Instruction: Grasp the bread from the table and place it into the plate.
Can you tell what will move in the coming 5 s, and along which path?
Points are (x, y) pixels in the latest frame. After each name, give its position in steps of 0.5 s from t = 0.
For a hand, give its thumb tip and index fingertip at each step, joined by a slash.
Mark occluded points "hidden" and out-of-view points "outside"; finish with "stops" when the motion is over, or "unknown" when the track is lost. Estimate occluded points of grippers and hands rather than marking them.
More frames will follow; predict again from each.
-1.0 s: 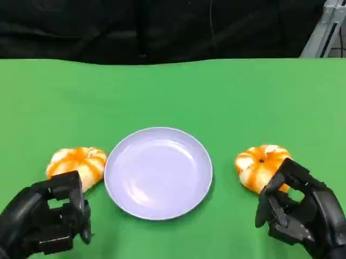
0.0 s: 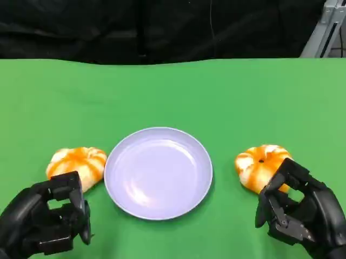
orange-striped bread roll: (77, 170) (77, 170) (77, 170) (77, 170) (77, 170) (78, 169) (77, 167) (72, 153) (85, 135) (119, 138) (142, 152)
left robot hand: (86, 242)/(83, 216) (97, 205)/(109, 167) (95, 208)/(94, 150) (93, 204)/(89, 143) (84, 192)/(86, 140) (87, 190)/(87, 149) (89, 188)/(85, 155) (84, 175)/(76, 145) (93, 160)/(87, 126) (119, 163)/(123, 127) (137, 175)/(147, 142)

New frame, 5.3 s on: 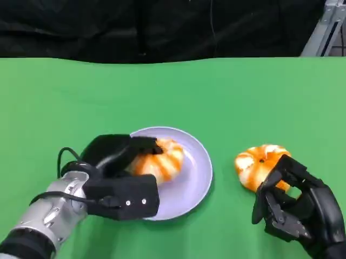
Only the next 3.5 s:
orange-striped bread roll: (155, 161) (156, 157) (154, 151) (167, 144) (174, 141) stops
left robot hand: (147, 182)/(162, 151) (146, 184)/(162, 147) (146, 181)/(158, 142) (146, 184)/(159, 143) (150, 167)/(163, 134) (126, 179)/(132, 151) (89, 218)/(85, 188) (77, 245)/(70, 214)

